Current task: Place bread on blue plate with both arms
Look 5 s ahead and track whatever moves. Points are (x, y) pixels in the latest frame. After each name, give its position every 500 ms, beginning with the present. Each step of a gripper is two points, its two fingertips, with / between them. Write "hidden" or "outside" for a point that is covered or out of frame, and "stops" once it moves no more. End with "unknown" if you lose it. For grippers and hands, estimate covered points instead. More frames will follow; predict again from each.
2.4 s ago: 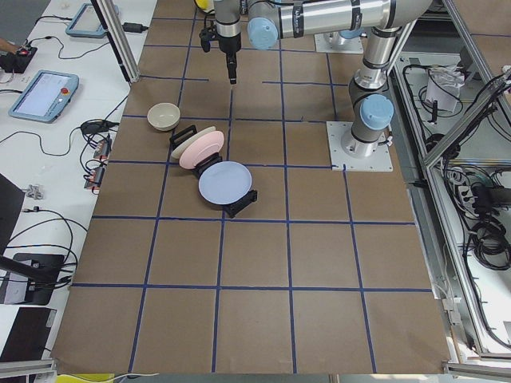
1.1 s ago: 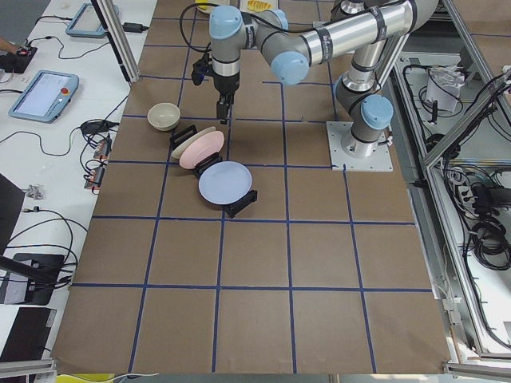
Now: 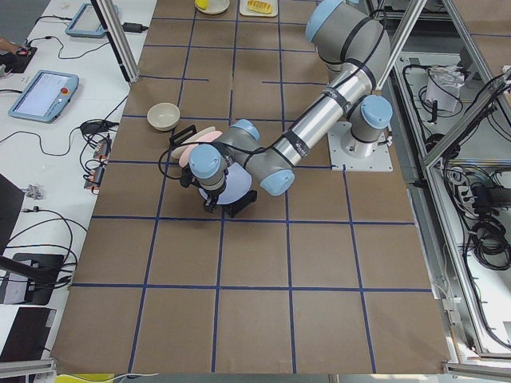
blue plate: (225, 183) (225, 183) (225, 183) (226, 180) (230, 168) (244, 142) (241, 119) (230, 98) (219, 76) stops
robot's left gripper: (216, 205)/(225, 183) (215, 209)/(223, 187) (215, 206)/(221, 190) (212, 198)/(213, 197) (213, 190)/(213, 189) (229, 162)/(229, 161) (228, 125)/(228, 124) (223, 104)/(223, 103) (217, 84)/(217, 84) (221, 83)/(221, 79) (219, 97)/(221, 84)
robot's right gripper: outside (262, 5)/outside (262, 9)/(264, 0) (262, 7)/(262, 3) outside outside outside outside outside (248, 7)/(248, 5) (245, 12)/(245, 11)

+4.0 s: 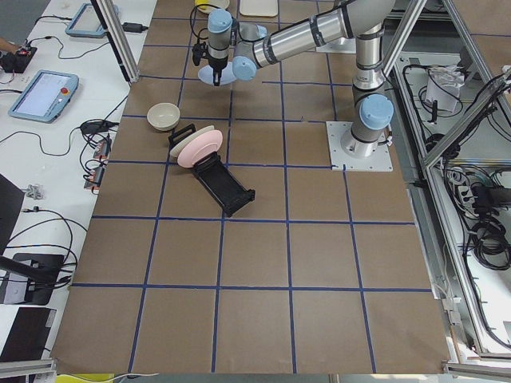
yellow bread: hidden hidden hidden (230, 35) (226, 50) (223, 65) (223, 71) (224, 73) stops
robot's left gripper: (217, 83)/(217, 83) (222, 84)/(222, 79) (218, 99)/(221, 86) (218, 113)/(223, 98) (209, 99)/(213, 82) (206, 88)/(209, 70) (212, 89)/(212, 71) (214, 88)/(213, 71) (215, 87)/(215, 70) (218, 90)/(218, 73) (219, 92)/(219, 75)
robot's right gripper: outside (248, 8)/(247, 6) (244, 14)/(244, 12) (231, 41)/(231, 39) (226, 59)/(225, 58) (226, 70)/(225, 69) (230, 76)/(226, 69) (229, 66)/(221, 53) (225, 27)/(220, 14) outside outside

